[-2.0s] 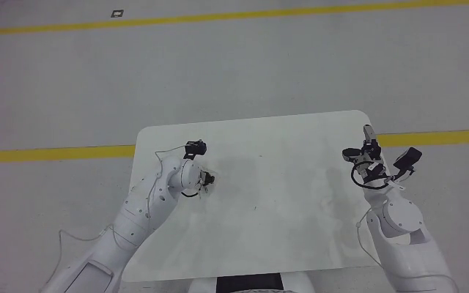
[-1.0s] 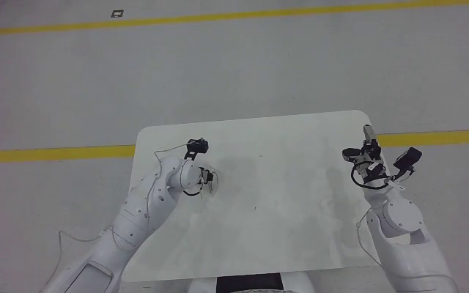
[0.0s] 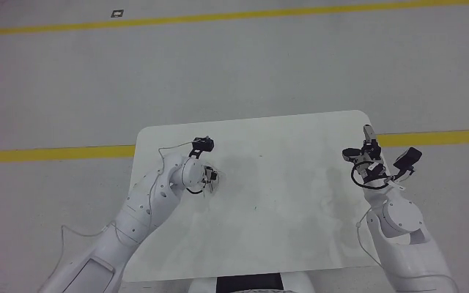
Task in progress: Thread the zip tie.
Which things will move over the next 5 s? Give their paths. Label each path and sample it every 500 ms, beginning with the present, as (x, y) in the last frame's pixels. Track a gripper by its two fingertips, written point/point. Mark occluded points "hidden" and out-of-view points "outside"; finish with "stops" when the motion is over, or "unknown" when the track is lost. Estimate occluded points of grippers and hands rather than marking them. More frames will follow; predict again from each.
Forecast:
robot's left gripper: (208, 174)/(212, 175) (211, 175)/(214, 175) (211, 175)/(217, 176) (213, 176)/(214, 176) (211, 174)/(211, 174) (210, 176)/(210, 176) (213, 178)/(213, 178) (213, 178)/(213, 178) (213, 178)/(213, 178) (212, 176)/(213, 176) (214, 187)/(214, 187)

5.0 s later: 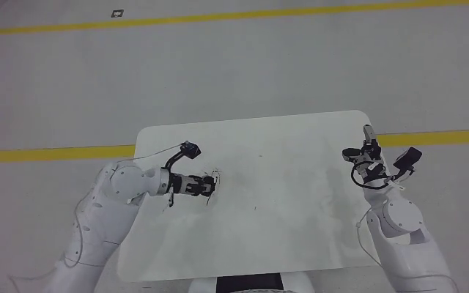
black zip tie: (212, 191) (214, 192) (208, 193) (207, 191) (207, 191) (207, 191) (206, 177) (205, 177) (205, 176) (206, 179) (207, 182)
robot's left gripper: (214, 187)/(214, 187) (215, 188)/(216, 188) (210, 189)/(210, 189) (210, 187)/(210, 187) (210, 187)/(210, 187) (210, 187)/(210, 187) (209, 173)/(209, 173) stops
robot's right gripper: (369, 124)/(348, 150) (369, 124)/(348, 150) (369, 124)/(348, 150) (369, 124)/(348, 150) (369, 124)/(348, 150) (369, 124)/(348, 150) (369, 124)/(348, 150) (369, 124)/(348, 150) (322, 124)/(311, 150) (307, 128)/(299, 152) (260, 139)/(263, 158)

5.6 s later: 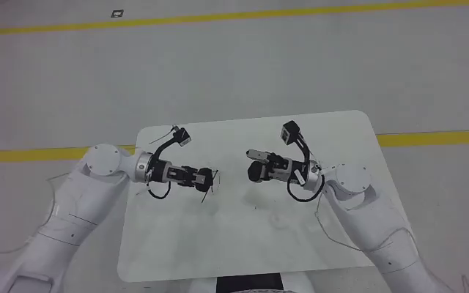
robot's right gripper: (248, 152)/(249, 172) (241, 152)/(242, 175) (230, 144)/(232, 171) (230, 144)/(232, 171) (230, 144)/(232, 171) (226, 141)/(225, 173) (228, 143)/(226, 174) (222, 153)/(221, 172) (219, 163)/(220, 172) (219, 167)/(219, 173) (218, 171)/(218, 173)

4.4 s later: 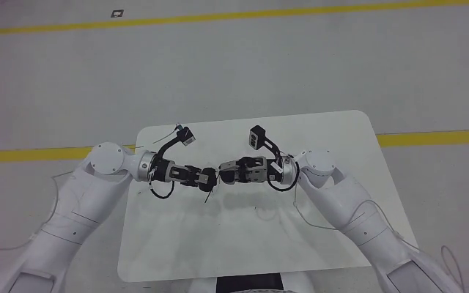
black zip tie: (213, 185) (213, 185) (213, 185) (213, 185) (213, 185) (216, 179) (217, 168) (224, 154) (228, 145) (220, 148) (217, 149)
robot's left gripper: (216, 181)/(216, 181) (216, 181)/(216, 181) (216, 181)/(216, 181) (216, 181)/(216, 181) (216, 181)/(216, 181) (214, 181)/(215, 181) (210, 180)/(210, 179) (205, 162)/(190, 151) (207, 161)/(192, 149) (212, 156)/(194, 140) (216, 154)/(201, 138)
robot's right gripper: (219, 167)/(219, 173) (218, 171)/(219, 173) (218, 172)/(218, 173) (218, 172)/(219, 173) (218, 172)/(218, 173) (221, 163)/(221, 163) (224, 154)/(223, 155) (238, 137)/(238, 138) (239, 135)/(239, 136) (235, 136)/(235, 137) (228, 141)/(228, 142)

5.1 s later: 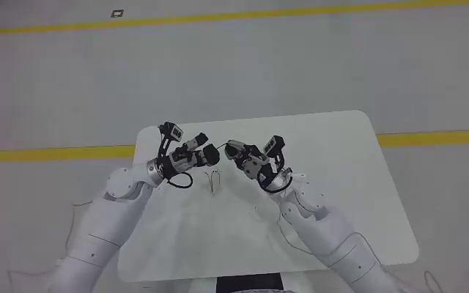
black zip tie: (216, 149) (216, 149) (217, 149) (215, 151) (214, 153) (213, 155) (213, 155) (210, 161) (207, 164) (204, 169) (203, 173)
robot's left gripper: (217, 153)/(203, 137) (220, 154)/(206, 137) (220, 155)/(207, 138) (221, 154)/(215, 143) (220, 153)/(216, 146) (221, 154)/(219, 150) (220, 153)/(220, 153) (215, 159)/(215, 159) (213, 164)/(213, 164) (207, 169)/(207, 169) (207, 172)/(207, 171)
robot's right gripper: (228, 141)/(228, 142) (229, 140)/(228, 141) (229, 142)/(228, 142) (228, 146)/(228, 146) (228, 148)/(228, 149) (227, 149)/(227, 150) (227, 150)/(227, 151) (237, 141)/(231, 164) (238, 141)/(232, 170) (232, 146)/(226, 176) (240, 140)/(226, 174)

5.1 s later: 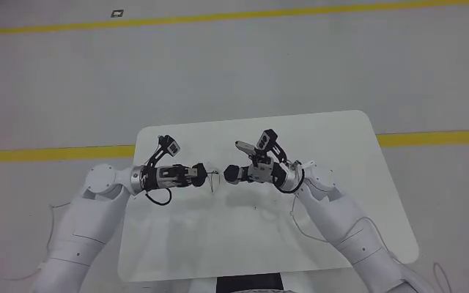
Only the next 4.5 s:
robot's left gripper: (206, 173)/(206, 173) (206, 173)/(206, 173) (206, 173)/(206, 173) (206, 173)/(206, 173) (206, 173)/(206, 173) (206, 173)/(206, 173) (207, 179)/(202, 168) (206, 181)/(197, 164) (207, 183)/(196, 165) (210, 183)/(199, 164)
robot's right gripper: (238, 141)/(225, 175) (223, 158)/(219, 173) (219, 170)/(217, 177) (217, 171)/(215, 178) (214, 173)/(214, 174) (214, 173)/(214, 173) (215, 174)/(215, 174) (215, 173)/(215, 173) (216, 166)/(216, 166) (215, 167)/(215, 168)

